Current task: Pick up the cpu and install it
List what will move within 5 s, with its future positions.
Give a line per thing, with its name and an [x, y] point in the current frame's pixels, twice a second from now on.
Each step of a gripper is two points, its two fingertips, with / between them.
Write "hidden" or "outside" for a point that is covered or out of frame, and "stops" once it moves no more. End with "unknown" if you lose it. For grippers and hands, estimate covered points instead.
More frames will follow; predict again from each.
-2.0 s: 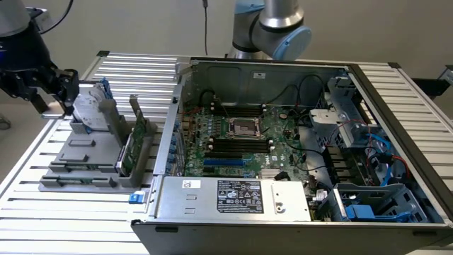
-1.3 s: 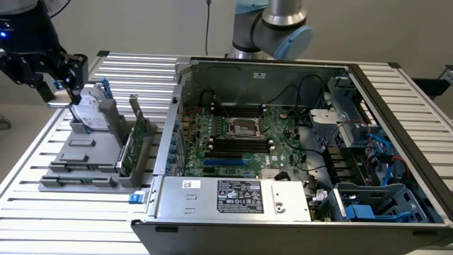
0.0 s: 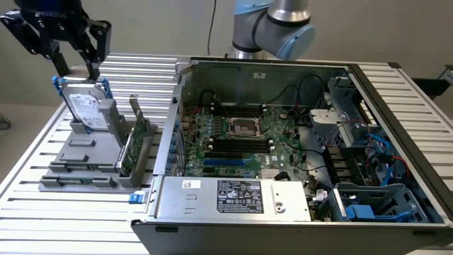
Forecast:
silver CPU chip: [79, 73] [88, 68] [99, 66] [113, 66] [127, 66] [141, 66] [155, 66] [169, 67] [183, 67] [196, 68] [210, 69]
gripper: [96, 78]/[69, 76] [106, 72]/[78, 69] [118, 71]/[91, 68] [131, 71]/[104, 68] [145, 71]/[118, 68] [158, 71]/[131, 69] [171, 71]/[144, 69] [184, 71]/[158, 68] [197, 72]/[171, 69] [210, 73]/[185, 71] [223, 75]/[198, 73]

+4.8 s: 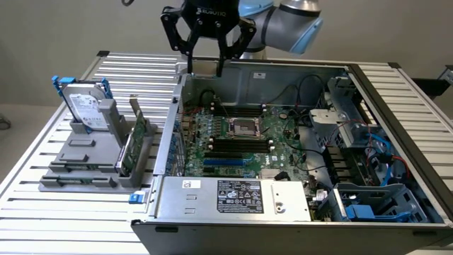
silver CPU chip: [205, 69] [218, 70] [229, 72] [239, 72] [246, 71] [250, 71] stops
gripper: [218, 75]/[193, 72] [230, 76]/[206, 74] [241, 77]/[218, 75] [251, 78]/[229, 75] [256, 76]/[235, 74] [260, 75]/[239, 73] stops

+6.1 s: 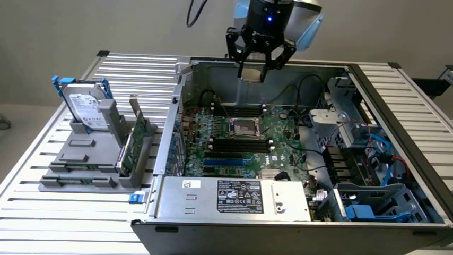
silver CPU chip: [251, 75] [251, 77] [252, 81] [252, 84] [252, 87] [252, 90] [251, 91] stops
gripper: [260, 80]/[241, 76] [260, 82]/[241, 77] [260, 86]/[242, 80] [260, 90]/[243, 82] [260, 93]/[243, 85] [260, 95]/[244, 87] [260, 97]/[245, 88] [260, 98]/[246, 88] stops

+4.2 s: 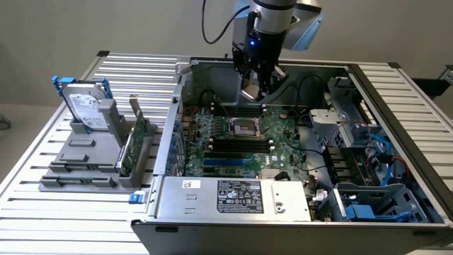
silver CPU chip: [251, 93] [251, 94] [251, 94] [251, 95] [251, 96] [252, 98] [252, 100] [250, 102] [249, 104] stops
gripper: [259, 99]/[245, 89] [259, 100]/[246, 90] [259, 101]/[247, 90] [259, 102]/[248, 91] [259, 104]/[250, 92] [259, 106]/[250, 94] [258, 108]/[251, 96] [256, 110]/[250, 97] [254, 112]/[248, 99] [253, 114]/[249, 101] [253, 115]/[250, 102]

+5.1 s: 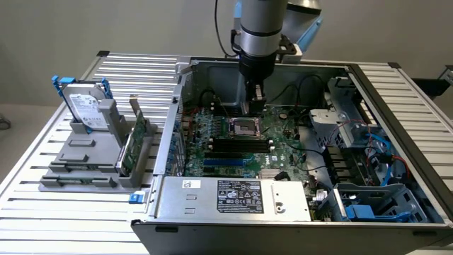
silver CPU chip: [250, 107] [248, 109] [246, 111] [245, 114] [244, 117] [244, 119] [245, 121] [245, 123] stops
gripper: [252, 115]/[250, 102] [251, 117]/[250, 104] [246, 119]/[245, 106] [244, 121]/[243, 108] [244, 124]/[243, 111] [244, 126]/[243, 112] [244, 128]/[243, 114] [244, 130]/[244, 116] stops

